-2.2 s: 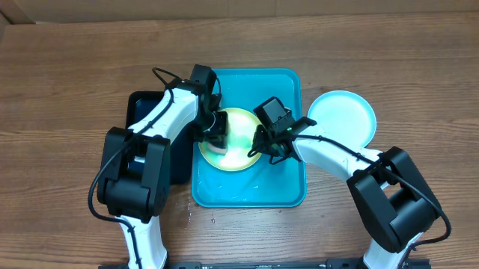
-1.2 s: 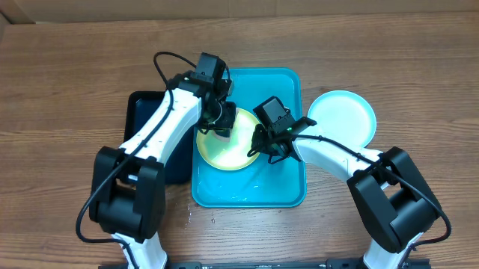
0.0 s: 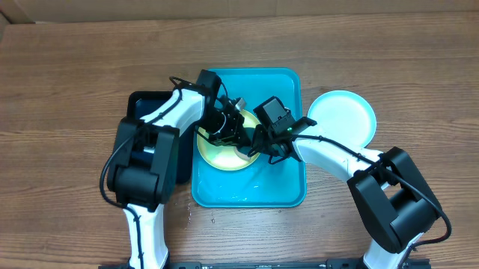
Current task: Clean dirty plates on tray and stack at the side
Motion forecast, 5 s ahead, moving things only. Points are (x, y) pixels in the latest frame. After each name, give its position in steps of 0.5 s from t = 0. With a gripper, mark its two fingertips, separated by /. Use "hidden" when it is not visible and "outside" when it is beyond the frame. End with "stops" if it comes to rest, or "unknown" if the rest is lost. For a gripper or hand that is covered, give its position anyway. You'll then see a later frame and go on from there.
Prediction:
yellow plate: (228, 139) (229, 139) (229, 139) (230, 140) (233, 140) (235, 136) (237, 133) (235, 133) (231, 134) (227, 136) (225, 138)
green sponge: (245, 143) (232, 140) (220, 143) (219, 147) (229, 149) (236, 144) (242, 139) (240, 138) (232, 140) (225, 141) (202, 137)
robot's left gripper: (250, 143)/(250, 143) (219, 124)/(219, 124) (215, 142)/(215, 142) (218, 145)/(218, 145) (232, 149)/(232, 149) (246, 141)/(246, 141) (248, 136)/(248, 136) (239, 136)/(239, 136) (227, 141)/(227, 141) (220, 142)/(221, 142) (208, 121)/(208, 121)

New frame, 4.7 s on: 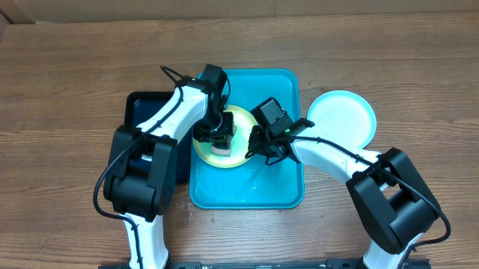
yellow plate: (225, 136) (225, 139) (225, 140) (225, 140) (225, 140) (226, 140) (225, 137) (218, 121) (212, 106) (192, 98) (165, 92)
green sponge: (222, 142) (193, 135) (168, 138) (165, 157) (163, 154) stops
robot's left gripper: (221, 141)/(222, 141) (193, 121)/(193, 121) (165, 133)/(166, 133) (159, 150)/(163, 149) (159, 146)/(164, 145) (151, 131)/(156, 130) (108, 154)/(147, 142) (106, 162)/(152, 147) (110, 158)/(155, 144) (118, 154)/(161, 140) (127, 153)/(168, 141)
robot's right gripper: (258, 147)/(259, 148) (259, 147)/(259, 147) (259, 148)/(259, 148) (259, 148)/(259, 148) (259, 148)/(259, 148) (258, 142)/(263, 143) (257, 140)/(264, 142) (258, 141)/(262, 142) (268, 130)/(268, 130) (217, 106)/(217, 106) (204, 81)/(205, 81)

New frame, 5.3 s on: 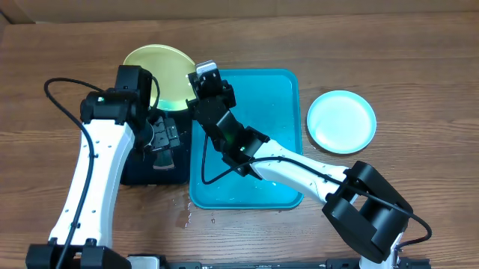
yellow plate: (159, 78) (157, 72) (153, 60) (148, 67) (212, 78) (277, 89) (334, 105) (345, 119) (342, 123) stops
robot's left gripper: (131, 154)/(170, 143) (140, 154)/(178, 142) (117, 156)/(161, 142) (119, 154)/(163, 140) (127, 150)/(169, 136) (135, 150)/(175, 137) (141, 153)/(179, 142) (142, 154)/(180, 142) (143, 151)/(180, 139) (143, 147)/(180, 135) (143, 147)/(180, 135)
robot's right gripper: (203, 73)/(203, 73) (200, 67)/(200, 66) (196, 53)/(196, 53) (192, 61)/(192, 61) (223, 86)/(223, 86) (307, 98)/(307, 98) (377, 129)/(377, 129) (378, 141)/(379, 141) (370, 147)/(374, 149) (345, 125)/(364, 133) (327, 118)/(356, 127)

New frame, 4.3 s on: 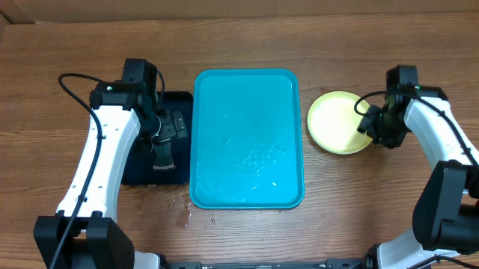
robot's right gripper: (360, 132)/(377, 141) (327, 118)/(357, 127) (327, 118)/(356, 126) (327, 118)/(356, 126) (345, 91)/(383, 91) (363, 128)/(417, 113) (379, 192)/(444, 170) (365, 179)/(424, 159) (347, 150)/(397, 131) (353, 143)/(396, 138) (347, 151)/(388, 148)

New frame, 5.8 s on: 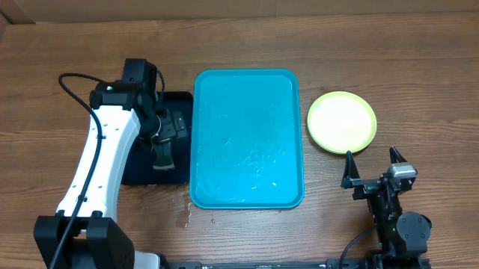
robot's left gripper: (143, 147)/(180, 135) (143, 147)/(180, 135) (141, 146)/(178, 135) (143, 124)/(180, 112) (129, 57)/(173, 48) (58, 146)/(121, 137) (65, 220)/(125, 211) (94, 220)/(143, 211) (97, 160)/(143, 160) (113, 146)/(155, 149) (132, 159)/(171, 157)

